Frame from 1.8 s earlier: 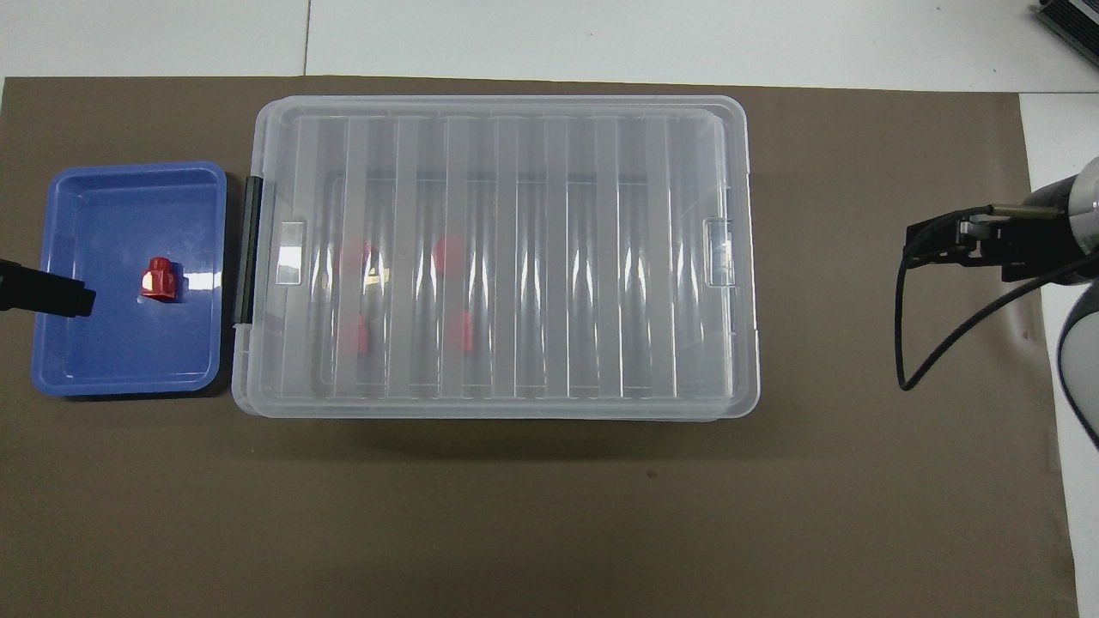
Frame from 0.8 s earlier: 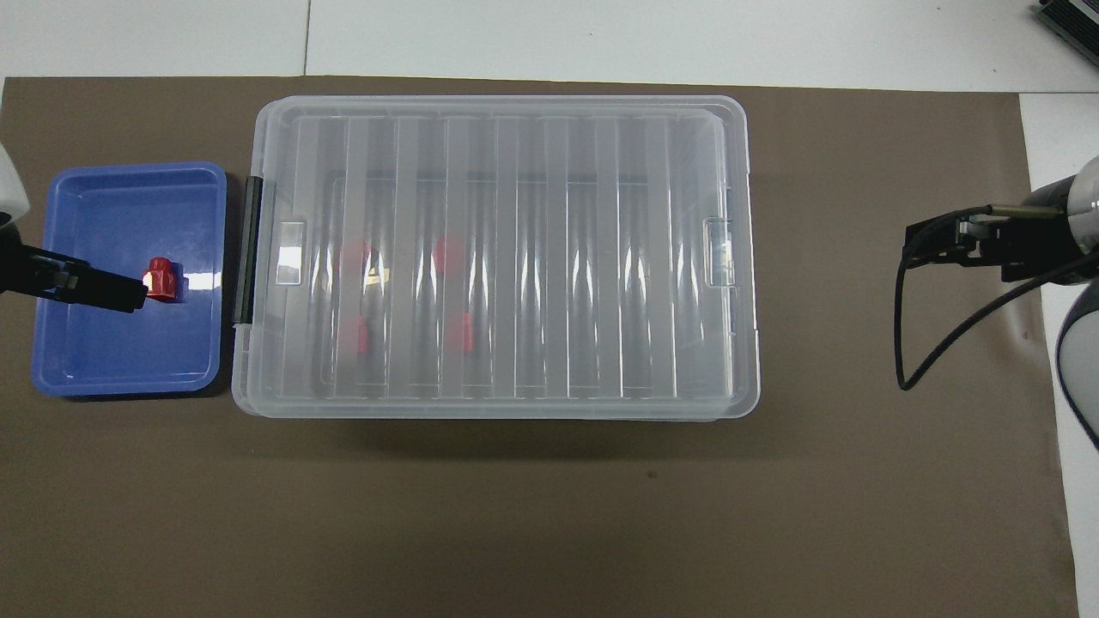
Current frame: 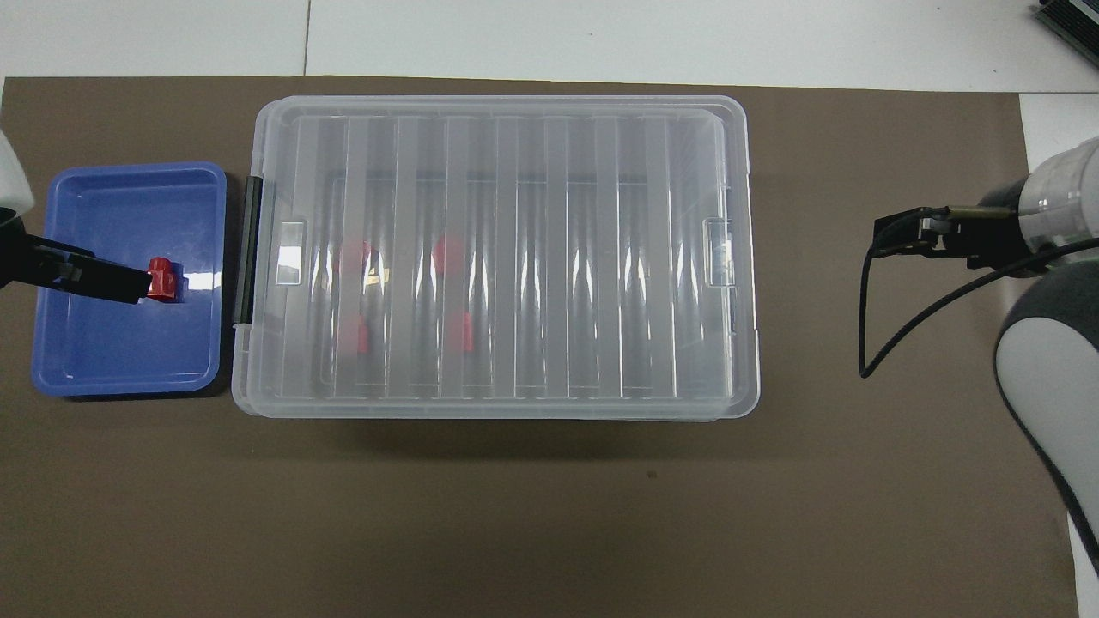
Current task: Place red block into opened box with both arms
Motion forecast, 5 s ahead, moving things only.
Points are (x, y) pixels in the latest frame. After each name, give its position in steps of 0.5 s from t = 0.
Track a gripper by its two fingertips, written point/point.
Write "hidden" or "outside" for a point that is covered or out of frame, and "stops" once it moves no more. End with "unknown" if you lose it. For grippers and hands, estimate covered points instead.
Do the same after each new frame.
clear plastic box lid: (501, 258) (501, 258) (501, 258) (501, 258) (501, 258) (522, 258) (551, 258) (609, 258) (669, 258) (684, 259) (690, 259)
robot's left gripper: (137, 281)/(41, 255) (136, 281)/(40, 255) (127, 281)/(31, 255) (127, 281)/(31, 255) (127, 281)/(31, 255) (127, 281)/(31, 255) (134, 292)/(38, 266) (119, 316)/(23, 293) (118, 268)/(30, 268) (147, 244)/(72, 250) (151, 262)/(86, 274)
robot's right gripper: (969, 257)/(880, 247) (860, 259)/(779, 246) (802, 264)/(730, 254) (782, 263)/(722, 255) (785, 261)/(734, 255) (798, 258)/(752, 255) (846, 252)/(799, 252) (891, 246)/(844, 251) (946, 244)/(898, 254) (958, 244)/(910, 256) (966, 245)/(918, 257)

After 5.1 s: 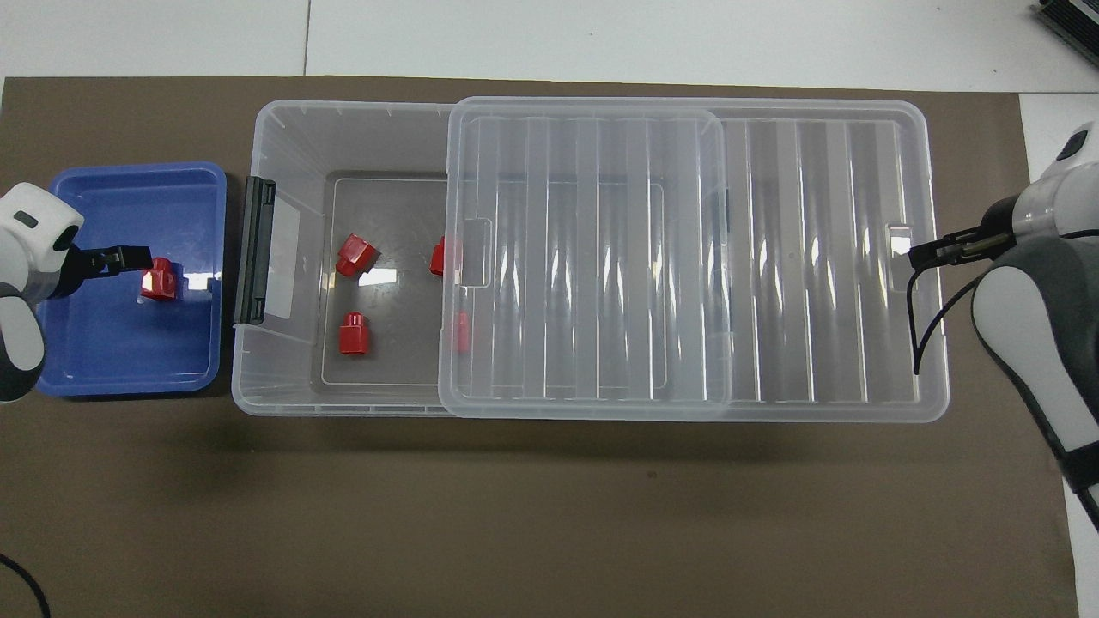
red block: (160, 280) (160, 280) (160, 280) (150, 279) (87, 272) (116, 247) (276, 231) (357, 255) (375, 277) (401, 293) (410, 299)
robot's left gripper: (163, 266)/(99, 277) (178, 270)/(115, 277) (181, 279)/(120, 279) (164, 283)/(141, 282) (100, 271)/(74, 271) (172, 237)/(142, 247) (293, 217)/(265, 229) (372, 243)/(349, 255) (380, 268)/(360, 280) (416, 288)/(398, 299) (417, 292)/(398, 302)
robot's right gripper: (973, 244)/(916, 258) (981, 252)/(904, 260) (977, 268)/(890, 273) (1003, 270)/(911, 275) (1011, 276)/(918, 280) stops

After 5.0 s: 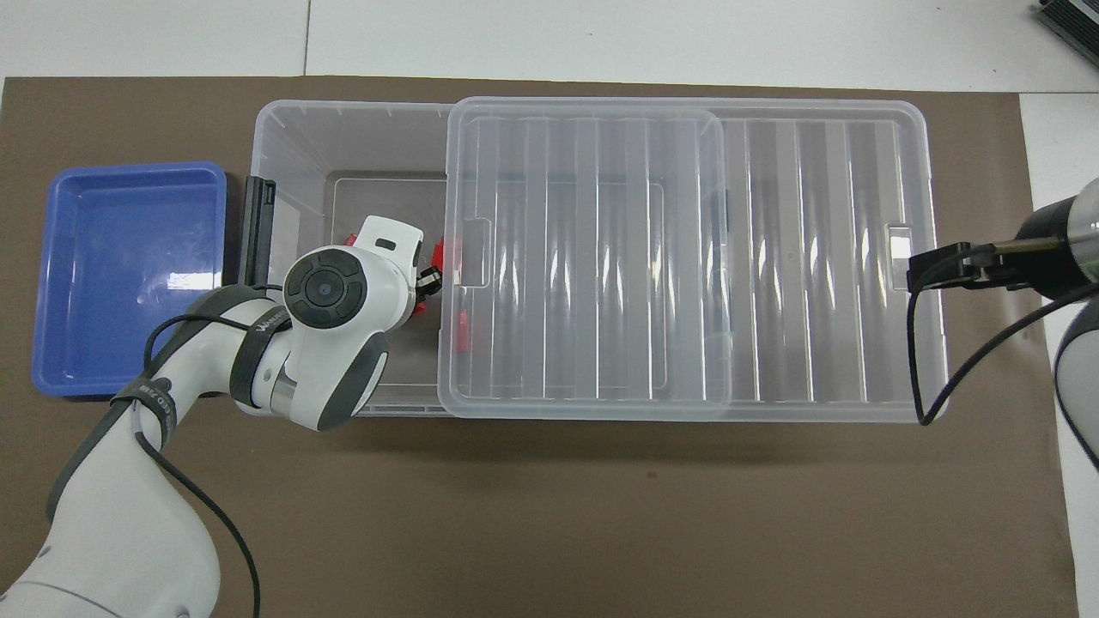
clear plastic box lid: (692, 259) (692, 259) (692, 259) (692, 259) (692, 259) (692, 259) (692, 259) (692, 259) (687, 259) (660, 259) (585, 259)
robot's left gripper: (417, 292)/(398, 302) (412, 295)/(392, 304) (420, 294)/(381, 311) (404, 279)/(363, 298) (338, 269)/(285, 290) (95, 285)/outside (32, 314)/outside (140, 305)/(53, 270) (208, 281)/(112, 266) (192, 277)/(97, 266) (179, 266)/(83, 257)
robot's right gripper: (1008, 279)/(915, 281) (1009, 280)/(916, 281) (1009, 280)/(916, 281) (1009, 280)/(916, 281) (1009, 280)/(917, 281) (1024, 257)/(942, 253) (1030, 224)/(984, 223) (996, 239)/(959, 238) (964, 238)/(944, 239) (915, 235)/(909, 236) (846, 237)/(839, 238)

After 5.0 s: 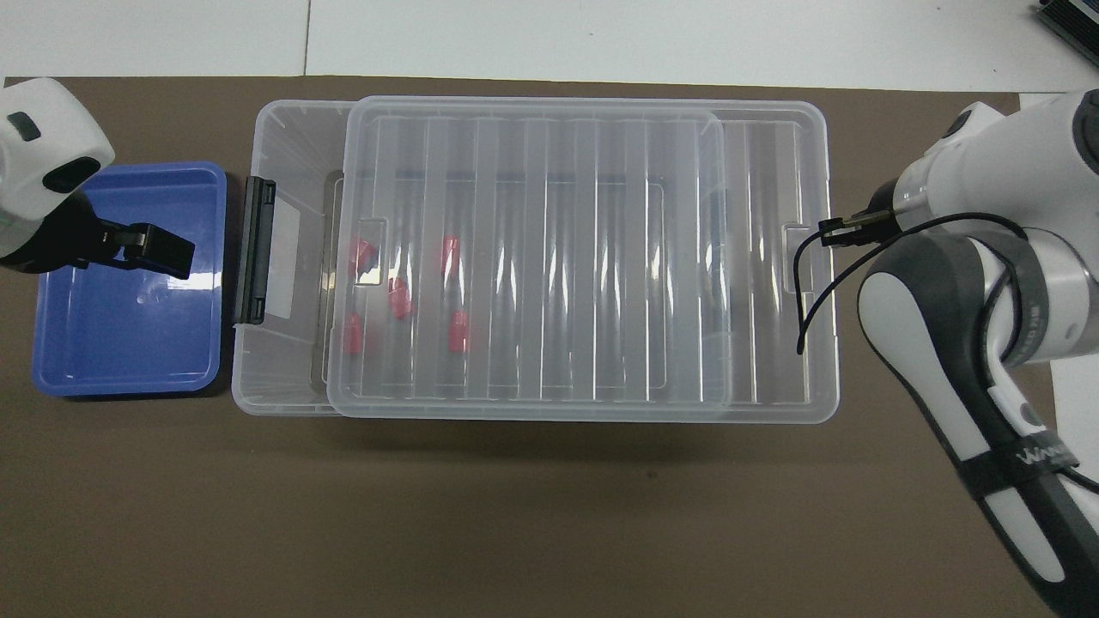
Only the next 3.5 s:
clear plastic box lid: (586, 259) (527, 259) (512, 258) (503, 258) stops
robot's right gripper: (847, 236)/(841, 238) (786, 245)/(779, 246) (776, 247)/(768, 248) (767, 249)/(757, 251) (819, 243)/(780, 246) (940, 243)/(862, 239) (1021, 248)/(934, 239) (1018, 283)/(929, 276)

